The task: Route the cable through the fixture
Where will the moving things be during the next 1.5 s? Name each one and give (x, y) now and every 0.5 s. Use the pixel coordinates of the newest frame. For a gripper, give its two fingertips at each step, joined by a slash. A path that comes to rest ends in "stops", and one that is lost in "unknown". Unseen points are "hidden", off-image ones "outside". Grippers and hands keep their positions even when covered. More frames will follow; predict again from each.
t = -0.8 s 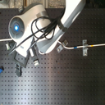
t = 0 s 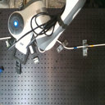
robot gripper: (25, 37)/(28, 38) (25, 36)/(27, 38) (24, 36)/(26, 38) (22, 34)/(24, 36)

